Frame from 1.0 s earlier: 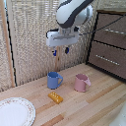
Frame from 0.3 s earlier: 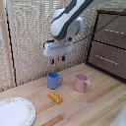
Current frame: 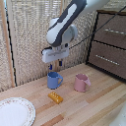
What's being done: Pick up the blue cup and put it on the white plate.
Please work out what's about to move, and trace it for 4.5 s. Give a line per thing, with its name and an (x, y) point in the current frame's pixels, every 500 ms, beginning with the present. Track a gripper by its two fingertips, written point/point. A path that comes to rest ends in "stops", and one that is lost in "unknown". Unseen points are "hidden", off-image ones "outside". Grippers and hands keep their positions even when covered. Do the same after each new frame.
blue cup: (54, 80) (54, 80) (53, 80) (53, 80) (53, 80) (52, 77) (46, 69) (39, 66) (28, 77) (17, 95)
gripper: (60, 65)/(52, 68) (59, 71)/(51, 74) (62, 75)/(53, 78) (62, 77)/(53, 80) (59, 78)/(56, 79) (56, 78)/(56, 78) (52, 64)/(51, 64) (45, 61)/(44, 61) (34, 72)/(34, 72) (22, 90)/(21, 91)

